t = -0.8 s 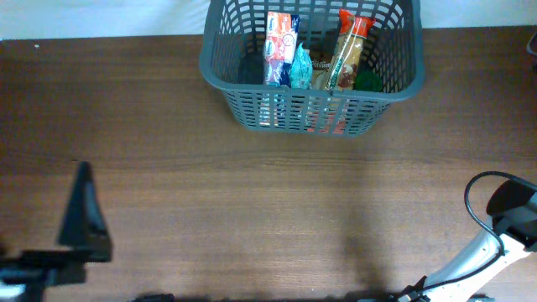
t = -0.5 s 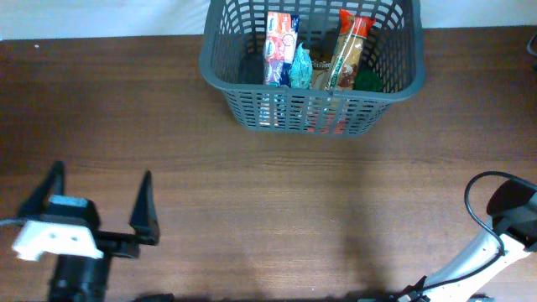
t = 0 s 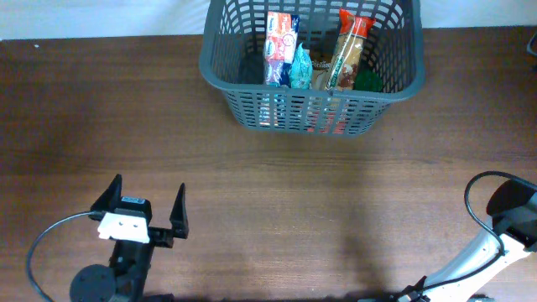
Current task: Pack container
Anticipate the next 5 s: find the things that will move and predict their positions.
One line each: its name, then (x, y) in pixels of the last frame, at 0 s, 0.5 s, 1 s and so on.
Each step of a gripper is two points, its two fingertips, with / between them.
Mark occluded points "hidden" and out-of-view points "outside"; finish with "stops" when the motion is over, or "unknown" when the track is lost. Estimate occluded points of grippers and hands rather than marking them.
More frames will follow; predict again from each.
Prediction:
robot's left gripper: (125, 176)/(179, 184) (117, 178)/(174, 184) (134, 175)/(185, 183) (149, 178)/(196, 188) (158, 182)/(203, 193) stops
robot's right gripper: (531, 72)/outside (531, 72)/outside (531, 72)/outside (531, 72)/outside (531, 72)/outside (531, 72)/outside (531, 72)/outside (515, 67)/outside (511, 9)/outside (515, 25)/outside (457, 122)/(514, 132)

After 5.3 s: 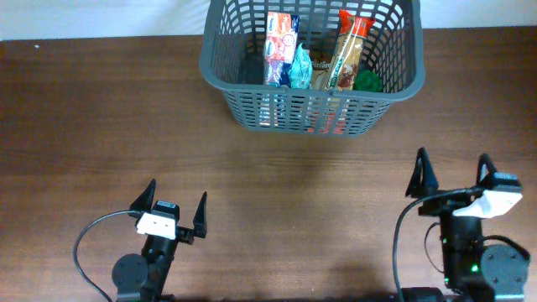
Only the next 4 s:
robot's right gripper: (426, 150)/(477, 155) (414, 169)/(462, 172) (405, 173)/(452, 175) (390, 179)/(434, 178) (382, 184)/(424, 181) stops

